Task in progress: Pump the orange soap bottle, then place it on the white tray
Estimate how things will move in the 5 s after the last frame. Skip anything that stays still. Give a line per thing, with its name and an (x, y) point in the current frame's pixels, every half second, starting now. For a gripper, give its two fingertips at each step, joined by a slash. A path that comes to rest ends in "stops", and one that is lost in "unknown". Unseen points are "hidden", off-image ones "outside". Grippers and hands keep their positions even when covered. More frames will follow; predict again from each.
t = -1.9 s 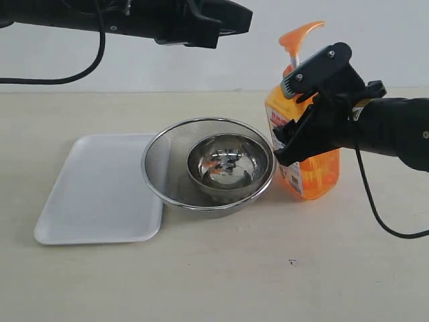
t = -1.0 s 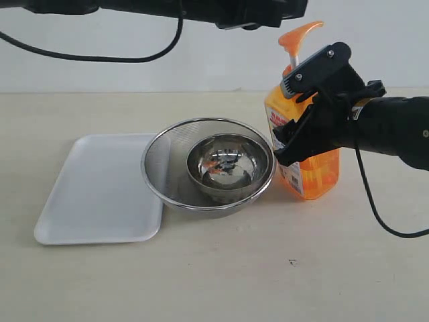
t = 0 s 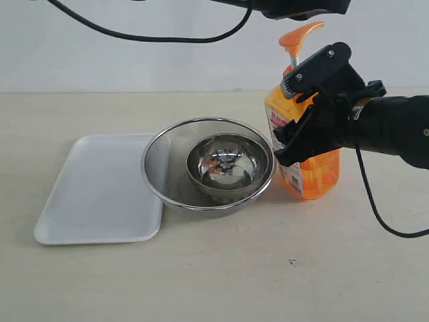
robot's left gripper: outside (355, 7)/(358, 8) (344, 12)/(347, 13) (342, 22)/(345, 23) (311, 23)/(314, 24) (292, 29)/(294, 30) (284, 22)/(287, 23) (279, 30)/(281, 31) (272, 37)/(274, 38) (267, 46)/(270, 47) (266, 43)/(268, 45)

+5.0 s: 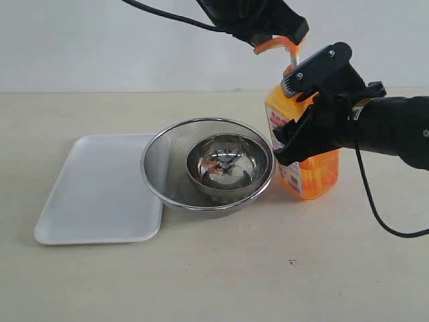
orange soap pump bottle: (302, 129) (302, 129) (303, 129) (304, 128) (306, 128) (309, 127) stops
robot's left gripper: (266, 43)/(268, 45) (264, 48)/(267, 49) (260, 48)/(263, 49) (243, 30)/(245, 31) (238, 23)/(241, 25) (238, 15)/(241, 17) outside (277, 10)/(280, 12) (281, 22)/(284, 24) (278, 34)/(281, 35) (279, 38)/(281, 39)
robot's right gripper: (277, 135)/(311, 110) (277, 135)/(311, 110) (277, 134)/(312, 110) (278, 132)/(314, 109) (279, 130)/(315, 108) (286, 126)/(323, 106) stops

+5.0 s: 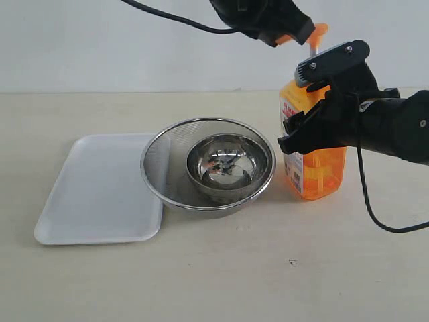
robot's left gripper: (279, 38)/(281, 39) (258, 25)/(261, 26) (287, 1)/(290, 2) (299, 10)/(302, 12) outside (303, 1)/(306, 2) (298, 18)/(301, 20) (298, 8)/(300, 10) (298, 10)/(300, 11) (296, 26)/(298, 28) (299, 30)/(302, 31)

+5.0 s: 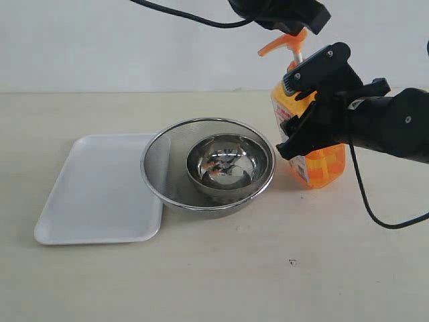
robot's left gripper: (299, 30)/(302, 31) (304, 31)/(306, 32) (305, 31)/(308, 32) (305, 33)/(308, 34) (309, 37)/(311, 38) (309, 37)/(312, 38) (309, 33)/(312, 34) (304, 20)/(307, 22) outside (293, 14)/(295, 16) (292, 25)/(295, 27)

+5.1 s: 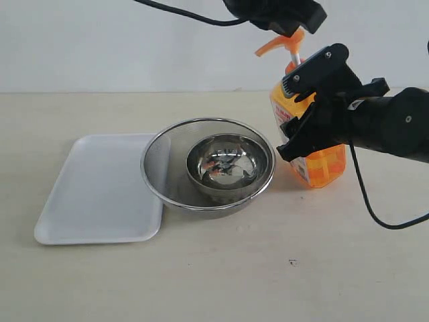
robot's left gripper: (293, 28)/(295, 29) (299, 31)/(302, 32) (305, 33)/(308, 35) (308, 37)/(311, 38) (308, 36)/(311, 38) (309, 36)/(311, 37) (303, 30)/(306, 31) outside outside outside outside

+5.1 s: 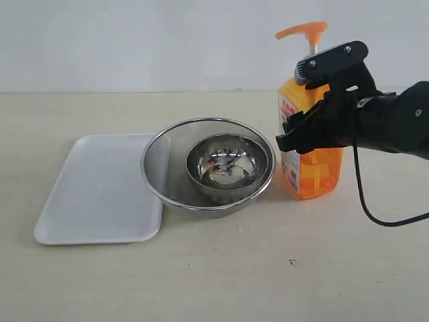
orange soap pump bottle: (310, 125) (312, 125) (313, 125) (313, 125) (313, 125) (312, 126) (312, 126) (312, 128) (312, 131) (312, 125) (306, 109)
robot's right gripper: (286, 130)/(324, 113) (288, 128)/(327, 114) (288, 127)/(327, 114) (288, 127)/(328, 114) (288, 127)/(328, 115) (287, 129)/(327, 116) (287, 129)/(327, 116) (288, 128)/(328, 116) (287, 130)/(327, 118) (286, 125)/(326, 112) (280, 106)/(320, 90)

